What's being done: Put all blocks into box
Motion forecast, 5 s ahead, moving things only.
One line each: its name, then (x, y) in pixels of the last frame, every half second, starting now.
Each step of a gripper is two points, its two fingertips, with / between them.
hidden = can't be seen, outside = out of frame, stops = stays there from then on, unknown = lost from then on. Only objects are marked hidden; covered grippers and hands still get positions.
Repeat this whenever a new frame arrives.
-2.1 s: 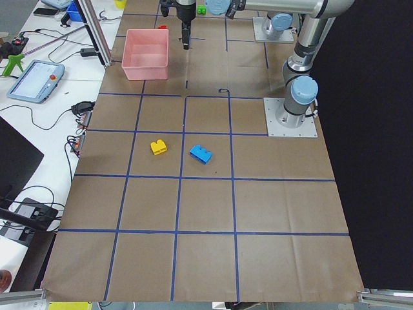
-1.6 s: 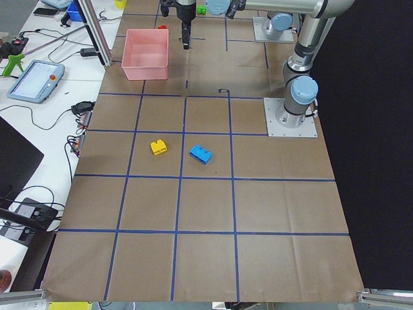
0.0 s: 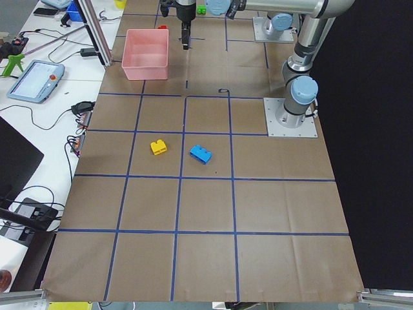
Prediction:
blue block: (201, 154) (201, 154) (201, 154) (201, 154) (201, 154) (201, 154) (201, 154) (201, 154) (200, 155) (198, 156) (191, 146)
robot's left gripper: (186, 50)/(187, 37) (181, 72)/(186, 58) (184, 114)/(193, 98) (186, 140)/(195, 124) (189, 149)/(198, 135) (192, 156)/(202, 143) (193, 161)/(203, 149) (192, 160)/(201, 148) (192, 158)/(200, 149) (192, 158)/(199, 150) (178, 149)/(185, 140)
robot's right gripper: outside outside outside outside outside (207, 1)/outside (203, 6)/outside (202, 11)/(202, 4) (202, 13)/(201, 6) (202, 14)/(201, 6) (203, 14)/(202, 9)

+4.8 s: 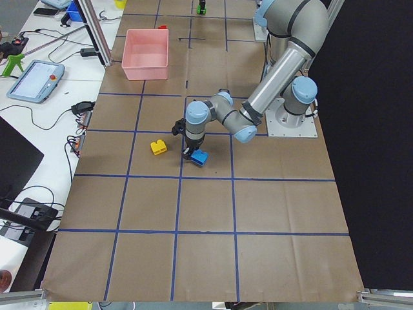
blue block: (197, 156) (177, 120) (157, 85) (142, 58) (144, 61) (146, 63) (146, 63) (146, 63) (146, 63) (146, 63) hidden
green block: (201, 10) hidden hidden hidden hidden hidden hidden hidden hidden hidden (145, 46)
robot's left gripper: (185, 156)/(192, 147) (162, 122)/(168, 112) (144, 81)/(147, 72) (134, 55)/(135, 46) (137, 56)/(138, 48) (139, 57)/(140, 46) (136, 48)/(137, 35) (140, 55)/(143, 41) (158, 71)/(162, 56) (156, 99)/(158, 84) (147, 131)/(145, 114)
robot's right gripper: (202, 14)/(202, 8) (204, 12)/(204, 8) (202, 1)/outside outside outside outside outside (159, 2)/outside (143, 25)/(144, 20) (143, 33)/(144, 26) (143, 25)/(144, 17)

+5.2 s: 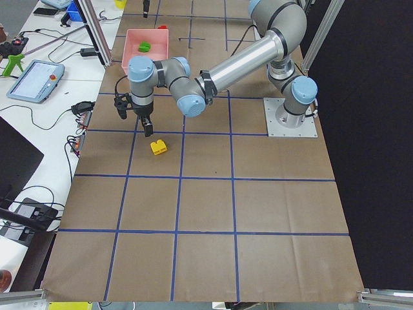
yellow block: (158, 147) (158, 147) (158, 147) (158, 147) (158, 147) (153, 133) (143, 105) (134, 79) (138, 68) (141, 57) hidden
robot's left gripper: (148, 135)/(142, 119) (154, 143)/(145, 129) (161, 148)/(151, 135) (163, 152)/(154, 139) (163, 152)/(155, 141) (159, 150)/(154, 141) (148, 130)/(143, 120) (137, 85)/(135, 75) (141, 57)/(142, 49) (143, 59)/(145, 51) (143, 57)/(145, 46)
robot's right gripper: (146, 18)/(147, 9) (161, 2)/outside (167, 11)/(166, 3) (164, 23)/(163, 16) (164, 30)/(163, 23) (166, 33)/(165, 26) (167, 33)/(166, 27) (165, 28)/(165, 25) (170, 15)/(170, 12) (181, 0)/outside outside

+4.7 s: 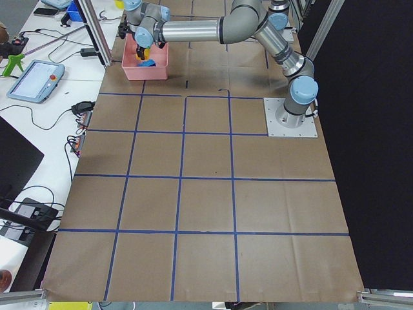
robot's left gripper: (144, 59)/(145, 51) (142, 54)/(144, 41) (146, 50)/(148, 37) (167, 55)/(170, 41) (184, 53)/(185, 40) (187, 49)/(188, 37) stops
robot's right gripper: outside outside (174, 7)/(175, 4) (160, 26)/(161, 23) (155, 33)/(156, 29) (155, 32)/(156, 25) (160, 23)/(161, 16) (171, 10)/outside outside outside outside

